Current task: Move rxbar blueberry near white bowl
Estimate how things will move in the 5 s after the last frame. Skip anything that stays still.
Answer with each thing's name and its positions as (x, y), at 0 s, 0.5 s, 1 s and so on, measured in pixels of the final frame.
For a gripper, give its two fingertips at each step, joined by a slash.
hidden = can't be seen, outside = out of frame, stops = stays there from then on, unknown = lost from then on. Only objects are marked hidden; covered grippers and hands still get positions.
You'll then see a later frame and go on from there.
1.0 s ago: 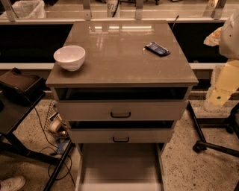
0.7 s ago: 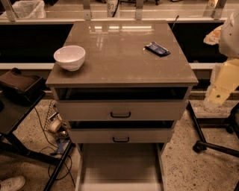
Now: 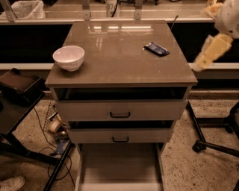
blue rxbar snack bar: (157, 49) (157, 49) (157, 49) (157, 49) (157, 49) (157, 49) (156, 49) (155, 49) (155, 50) (148, 43) (137, 42)
robot gripper: (195, 69)/(196, 61) (170, 48)/(173, 42) (165, 45)/(167, 40) (164, 45)/(166, 40) (159, 50)/(162, 45) (154, 55)/(158, 49) (151, 55)/(158, 47) (150, 54)/(157, 45) (152, 53)/(156, 46) (146, 46)/(149, 37) (136, 46)/(139, 35)

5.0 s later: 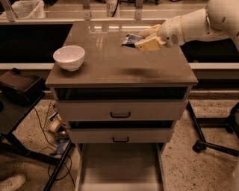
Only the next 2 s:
blue rxbar snack bar: (137, 42) (122, 54) (118, 59) (117, 63) (117, 74)
robot gripper: (136, 46)/(139, 35) (121, 57)/(123, 47) (117, 61)/(118, 51) (115, 64)/(116, 52) (113, 70)/(115, 55)

